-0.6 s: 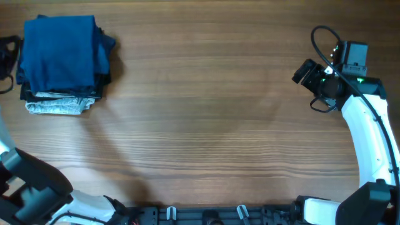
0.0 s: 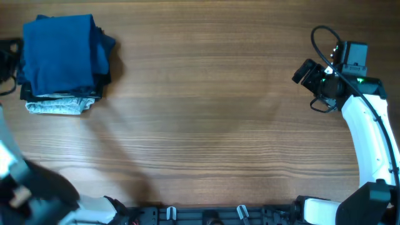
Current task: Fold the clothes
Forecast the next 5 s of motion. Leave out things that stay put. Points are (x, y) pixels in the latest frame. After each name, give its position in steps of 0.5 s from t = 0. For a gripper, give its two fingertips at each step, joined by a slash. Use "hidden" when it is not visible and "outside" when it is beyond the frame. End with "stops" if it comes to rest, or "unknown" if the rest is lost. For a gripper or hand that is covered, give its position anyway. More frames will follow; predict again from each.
robot's left gripper: (21, 41)/(21, 41) (85, 31)/(105, 15) (79, 34)/(103, 13) (78, 34)/(103, 13) (78, 34)/(103, 13) (78, 34)/(103, 13) (78, 34)/(103, 13) (70, 44)/(97, 23) (90, 114)/(120, 110) (95, 120)/(121, 111) (94, 122)/(126, 116)
robot's right gripper: (296, 74)/(321, 92) (296, 74)/(321, 92) (296, 74)/(321, 92) (350, 57)/(382, 71) (311, 106)/(336, 114) (289, 113)/(322, 115) stops

